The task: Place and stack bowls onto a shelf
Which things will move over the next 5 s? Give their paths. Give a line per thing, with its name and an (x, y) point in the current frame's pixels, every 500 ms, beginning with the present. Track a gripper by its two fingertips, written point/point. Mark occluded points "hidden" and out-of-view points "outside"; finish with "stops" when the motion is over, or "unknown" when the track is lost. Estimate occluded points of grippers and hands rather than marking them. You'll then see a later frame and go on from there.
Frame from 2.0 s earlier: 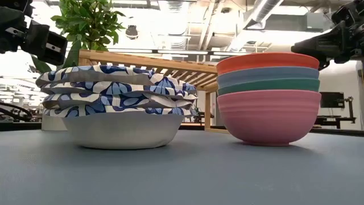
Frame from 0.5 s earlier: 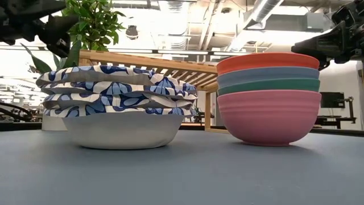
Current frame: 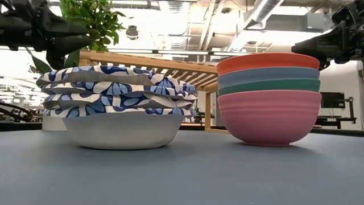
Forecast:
blue floral paper bowl: (117, 91) (117, 91) (117, 91) (117, 91) (117, 91) (117, 91) (118, 92) (123, 95) stops
robot's left gripper: (88, 38)/(86, 30) (90, 29)/(85, 17) outside (109, 0)/outside (87, 19)/outside (87, 21)/outside (48, 74)/outside (65, 81)/(26, 81) (84, 79)/(49, 79) (88, 85)/(61, 83) (66, 82)/(58, 81)
robot's right gripper: (295, 48)/(291, 52) (295, 48)/(290, 52) (295, 39)/(291, 48) (295, 39)/(291, 49) (299, 10)/(294, 18) (274, 21)/(270, 26) (272, 25)/(267, 30) stops

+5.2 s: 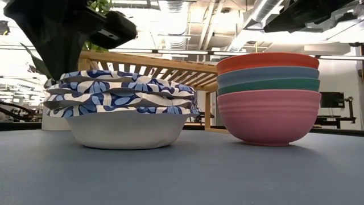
blue floral paper bowl: (122, 95) (132, 66) (140, 31) (146, 8) (139, 27) (128, 44) (127, 54) stops
robot's left gripper: (62, 81)/(61, 81) (84, 41)/(84, 41) outside outside (130, 8)/(130, 8) (115, 32)/(115, 32) (116, 46)/(115, 46) (124, 28)/(117, 25) outside (113, 43)/(75, 35) (118, 66)/(81, 54)
robot's right gripper: (271, 25)/(266, 30) (270, 26)/(265, 30) (270, 26)/(265, 30) (270, 26)/(265, 30) (266, 28)/(263, 32) (262, 32)/(259, 36) (257, 36)/(256, 39) (258, 36)/(256, 39) (258, 36)/(256, 39) (258, 36)/(256, 39) (260, 41)/(258, 44)

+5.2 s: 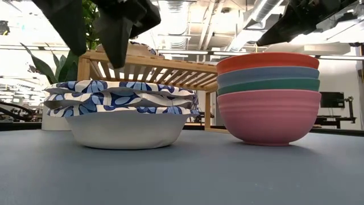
blue floral paper bowl: (122, 105) (122, 105) (122, 105) (122, 105) (122, 105) (122, 105) (123, 105) (123, 105) (124, 105) (126, 102) (128, 74)
robot's left gripper: (115, 68)/(79, 57) (115, 81)/(78, 71) (108, 87)/(70, 77) (107, 86)/(77, 78) (101, 84)/(85, 79) (109, 87)/(83, 80) (111, 90)/(86, 79) (100, 88)/(79, 80) (99, 93)/(81, 87) (86, 90)/(85, 89) (95, 48)/(95, 48)

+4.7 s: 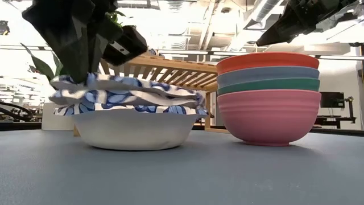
blue floral paper bowl: (127, 101) (129, 57) (150, 1) (153, 0) (138, 4) (131, 22) (133, 37) (134, 47) (135, 44) (138, 52) (138, 54)
robot's left gripper: (81, 83)/(81, 82) (87, 17)/(87, 17) outside outside outside (120, 14)/(120, 14) (131, 24)/(131, 24) (128, 35)/(128, 35) (129, 32)/(129, 32) (131, 41)/(131, 41) (132, 43)/(128, 41)

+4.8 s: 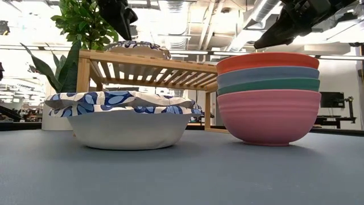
blue floral paper bowl: (125, 115) (125, 115) (125, 115) (125, 115) (125, 115) (125, 115) (125, 115) (127, 111) (130, 103) (132, 96) (134, 94)
robot's left gripper: (130, 41)/(128, 40) (133, 20)/(129, 15) outside outside (96, 14)/outside (94, 82)/(60, 80) (94, 104)/(62, 106) (85, 104)/(74, 105) (91, 84)/(87, 84) (94, 82)/(90, 82) (114, 73)/(111, 73)
robot's right gripper: (257, 44)/(256, 46) (256, 43)/(255, 46) (253, 34)/(252, 38) (253, 32)/(251, 37) (253, 33)/(252, 37) (253, 33)/(252, 37) (253, 33)/(252, 37) (253, 33)/(252, 38) (254, 34)/(252, 39) (254, 35)/(252, 39) (252, 32)/(251, 36)

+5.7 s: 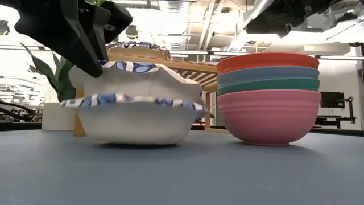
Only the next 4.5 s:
blue floral paper bowl: (136, 91) (138, 93) (139, 91) (140, 79) hidden hidden hidden (129, 2) stops
robot's left gripper: (105, 75)/(101, 75) (105, 78)/(102, 78) (96, 71)/(91, 72) (93, 74)/(89, 75) outside outside outside outside stops
robot's right gripper: (249, 26)/(248, 31) outside/(241, 5) outside outside outside outside outside/(239, 1) (240, 4)/(239, 9) stops

